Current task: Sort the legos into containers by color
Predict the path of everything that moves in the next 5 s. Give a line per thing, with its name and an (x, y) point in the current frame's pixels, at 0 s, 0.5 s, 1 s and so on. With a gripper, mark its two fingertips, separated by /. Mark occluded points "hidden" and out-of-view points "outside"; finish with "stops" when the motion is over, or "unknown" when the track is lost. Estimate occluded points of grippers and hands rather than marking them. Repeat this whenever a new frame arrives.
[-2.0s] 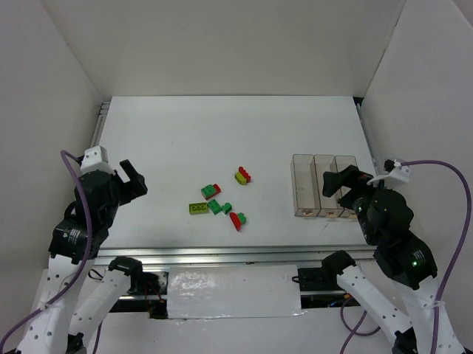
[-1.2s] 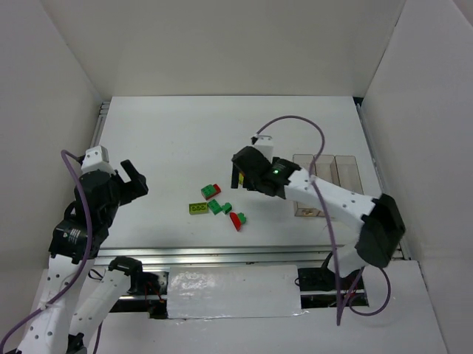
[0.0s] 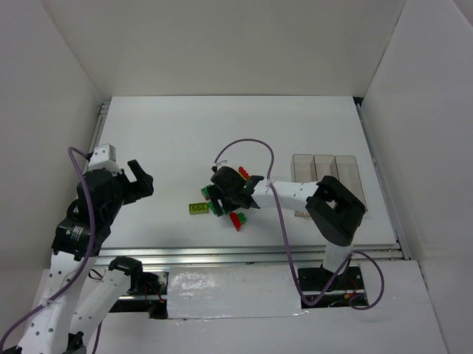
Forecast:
red curved brick: (235, 221) (235, 221) (235, 221) (235, 221) (235, 221) (235, 221) (235, 221) (235, 222) (232, 221) (225, 214) (224, 210)
robot's left gripper: (124, 184)/(152, 176) (127, 184)/(154, 176) (127, 183)/(154, 176) (127, 183)/(154, 176) (128, 183)/(155, 176) (128, 183)/(155, 177) (129, 183)/(156, 177) (130, 183)/(156, 177) (136, 184)/(162, 177) (190, 195)/(204, 188) (216, 199)/(229, 194)
robot's right gripper: (218, 209)/(237, 201) (219, 207)/(233, 199) (223, 206)/(230, 202) (240, 176)/(249, 174) (304, 157)/(313, 160) (296, 162)/(319, 170) (228, 206)/(252, 199) (232, 219)/(243, 214) (233, 225)/(244, 220) (222, 210)/(234, 203) (220, 206)/(232, 200)

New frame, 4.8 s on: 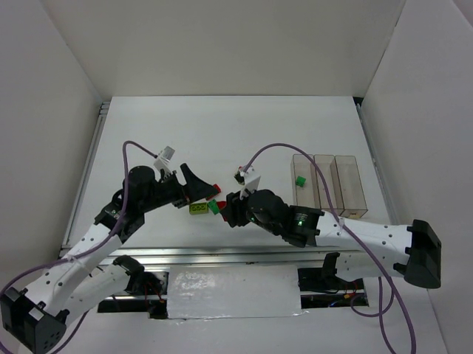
red curved brick: (223, 210) (225, 209) (229, 210) (228, 215) (229, 224) (229, 226) (219, 215) (213, 210) (217, 207) (229, 209) (237, 208)
small green brick: hidden hidden hidden (235, 209) (237, 218) (237, 219) hidden (307, 191) hidden (301, 193) (301, 193)
robot's left gripper: (204, 195)/(217, 189) (223, 199)/(232, 196) (225, 198)/(231, 196) (226, 199)/(232, 202) (232, 209)/(233, 216) (233, 210)/(234, 217) (221, 198)/(226, 204) (208, 194)/(217, 197) (211, 193)/(220, 195) (233, 192)/(238, 196) (237, 196)/(240, 200)
robot's right gripper: (220, 209)/(232, 202) (221, 205)/(233, 199) (215, 207)/(239, 198) (239, 214)/(248, 199) (239, 227)/(241, 211) (235, 223)/(235, 217) (266, 186)/(273, 185) (303, 175)/(317, 181) (292, 170)/(315, 179) (247, 221)/(251, 207) (230, 214)/(231, 206)

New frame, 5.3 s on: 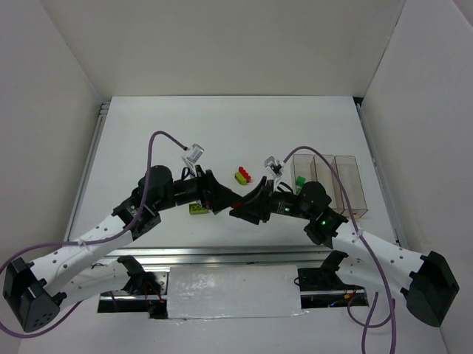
red curved brick: (237, 206) hidden hidden (324, 171) hidden hidden hidden hidden (321, 174) stops
red studded brick: (245, 174) (245, 174) (245, 174) (245, 174) hidden hidden (243, 185) (247, 189) (245, 196) (268, 190) (317, 178)
small lime brick: (240, 178) (240, 178) (240, 178) (240, 178) hidden hidden hidden hidden hidden hidden (236, 200)
robot's left gripper: (230, 190)/(241, 196) (179, 178)/(204, 173) (187, 185)/(213, 182) (212, 171)/(236, 174) (228, 173)/(248, 184) (234, 174)/(248, 184) (234, 179)/(245, 187) (239, 187)/(248, 201) (238, 194)/(246, 210) (237, 193)/(246, 208) (230, 193)/(241, 205)
robot's right gripper: (230, 210)/(232, 203) (311, 163)/(319, 169) (321, 164)/(337, 176) (294, 157)/(315, 168) (281, 176)/(301, 181) (280, 180)/(300, 184) (281, 180)/(300, 184) (259, 185)/(273, 191) (239, 194)/(244, 196) (259, 178)/(265, 180) (315, 172)/(323, 178)

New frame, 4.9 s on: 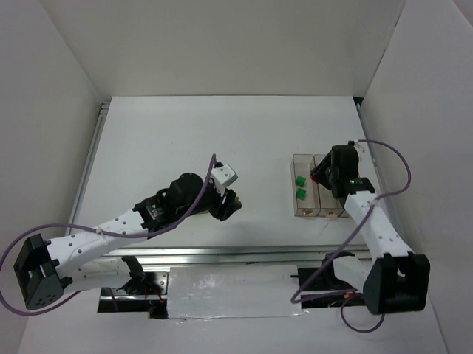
red studded brick: (316, 177) (327, 185) hidden (326, 185) (326, 185) (326, 185) (326, 185) (326, 185) (326, 185) hidden hidden
small lime brick: (236, 200) (235, 198) (237, 205) (242, 221) hidden (329, 164) (344, 169) (342, 167) hidden hidden hidden
robot's left gripper: (230, 193)/(241, 205) (229, 192)/(241, 202) (236, 200)/(244, 214) (242, 212)/(248, 229) (241, 203)/(253, 228) (201, 175)/(228, 182) (170, 187)/(196, 184) (163, 195)/(189, 188) (174, 200)/(198, 194) (185, 206)/(208, 201) (188, 207)/(206, 203)
robot's right gripper: (313, 170)/(321, 176) (319, 171)/(338, 186) (257, 176)/(273, 180) (233, 213)/(247, 214) (236, 215)/(242, 216) (318, 161)/(325, 167) (346, 162)/(356, 175) (336, 156)/(353, 175) (284, 169)/(304, 179) (280, 176)/(300, 184) (279, 178)/(300, 185)

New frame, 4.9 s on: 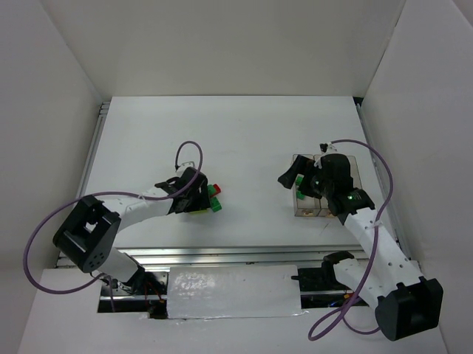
long lime brick: (198, 209) (197, 208) hidden (239, 225) (247, 216) (328, 182) (351, 183) (349, 185) (345, 181) stops
robot's left gripper: (187, 208)/(207, 203) (187, 207)/(206, 203) (220, 204)/(237, 214) (233, 212)/(246, 230) (222, 204)/(243, 224) (183, 188)/(210, 187) (183, 195)/(210, 195) (184, 197)/(210, 197) (182, 196)/(208, 194) (187, 198)/(211, 192) (201, 206)/(223, 197)
robot's right gripper: (279, 178)/(299, 185) (277, 180)/(296, 186) (258, 189)/(273, 194) (232, 221)/(246, 220) (233, 214)/(237, 214) (332, 169)/(336, 174) (358, 179)/(362, 185) (352, 173)/(360, 186) (337, 161)/(352, 181) (277, 172)/(298, 179) (273, 186)/(294, 190)

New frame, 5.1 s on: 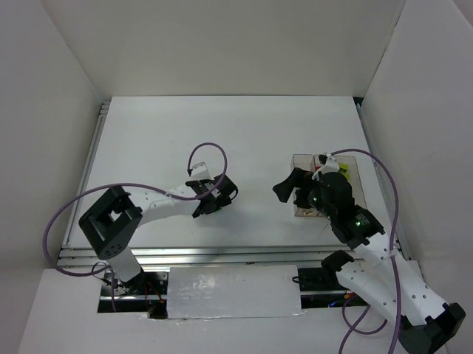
robot's left gripper: (199, 209)/(221, 199) (209, 207)/(218, 203) (268, 186)/(279, 188) (298, 187)/(310, 192) (260, 176)/(285, 180) (184, 180)/(208, 173) (191, 184)/(214, 191) (198, 185)/(216, 195) (202, 183)/(216, 191) (202, 186)/(214, 193) (207, 188)/(215, 193)
robot's right gripper: (274, 186)/(295, 190) (278, 190)/(299, 194) (301, 175)/(323, 183) (317, 178)/(338, 187) (316, 180)/(337, 189) (290, 186)/(312, 192) (283, 192)/(304, 195) (280, 194)/(301, 195) (278, 195)/(299, 196) stops

